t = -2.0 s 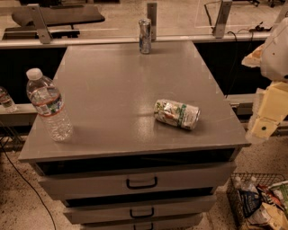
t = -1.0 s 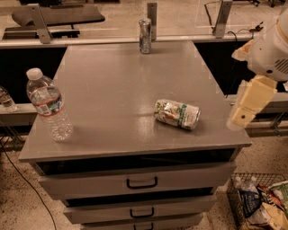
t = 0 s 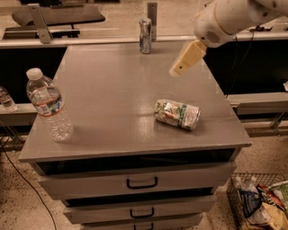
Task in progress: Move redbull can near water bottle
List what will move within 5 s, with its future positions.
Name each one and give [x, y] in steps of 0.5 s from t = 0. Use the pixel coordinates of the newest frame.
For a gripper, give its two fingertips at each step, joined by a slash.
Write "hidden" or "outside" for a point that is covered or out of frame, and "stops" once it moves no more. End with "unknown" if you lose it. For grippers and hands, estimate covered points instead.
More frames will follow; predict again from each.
slim blue and silver Red Bull can: [145, 36] [145, 36] [145, 36] [145, 36] [145, 36] [145, 36] [145, 36] [145, 36] [145, 36] [140, 33] [134, 22]
robot gripper: [173, 74]/[176, 68] [152, 59]/[155, 54] [150, 59]/[154, 54] [146, 58]/[149, 53] [141, 52]/[145, 47] [135, 47]/[142, 42] [129, 43]/[139, 36] [131, 41]/[140, 31] [134, 38]/[140, 31] [132, 32]/[138, 26] [126, 23]/[132, 16]

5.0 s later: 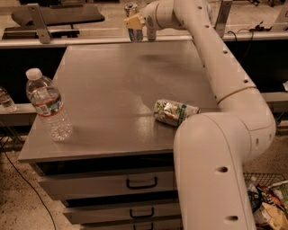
slim blue and silver Red Bull can: [134, 22] [125, 26] [121, 36] [115, 45] [104, 53] [92, 64] [84, 75] [80, 85] [77, 95] [77, 100] [77, 104]
robot gripper: [126, 23]/[132, 16] [117, 28]/[123, 20] [113, 38]/[119, 29] [107, 47]/[112, 38] [96, 55]/[102, 45] [84, 66]/[90, 55] [76, 78]/[81, 66] [72, 88]/[76, 73] [71, 98]/[74, 82] [72, 105]/[73, 87] [74, 110]/[73, 89]

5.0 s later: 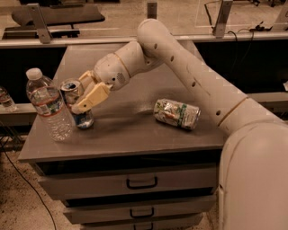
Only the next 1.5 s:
robot gripper: [74, 110]/[73, 89] [89, 117]/[67, 81] [99, 100]/[78, 54] [105, 82]/[86, 31]

